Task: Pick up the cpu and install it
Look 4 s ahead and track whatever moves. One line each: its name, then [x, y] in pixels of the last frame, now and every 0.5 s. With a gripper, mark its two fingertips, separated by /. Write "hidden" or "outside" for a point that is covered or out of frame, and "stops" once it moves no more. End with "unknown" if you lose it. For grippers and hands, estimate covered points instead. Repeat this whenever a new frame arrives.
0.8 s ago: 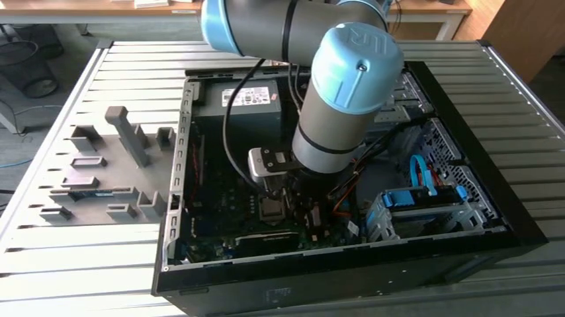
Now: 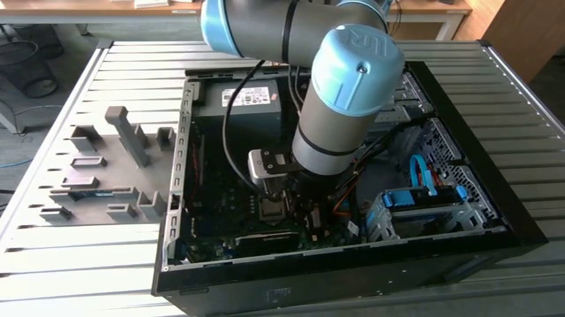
gripper: [295, 217]/[295, 217] [295, 214]/[295, 214] [296, 210]/[296, 211] [296, 205]/[296, 205] [294, 199]/[294, 200] [291, 196]/[291, 196] [291, 193]/[291, 193] [291, 189]/[291, 189] [291, 184]/[291, 184]

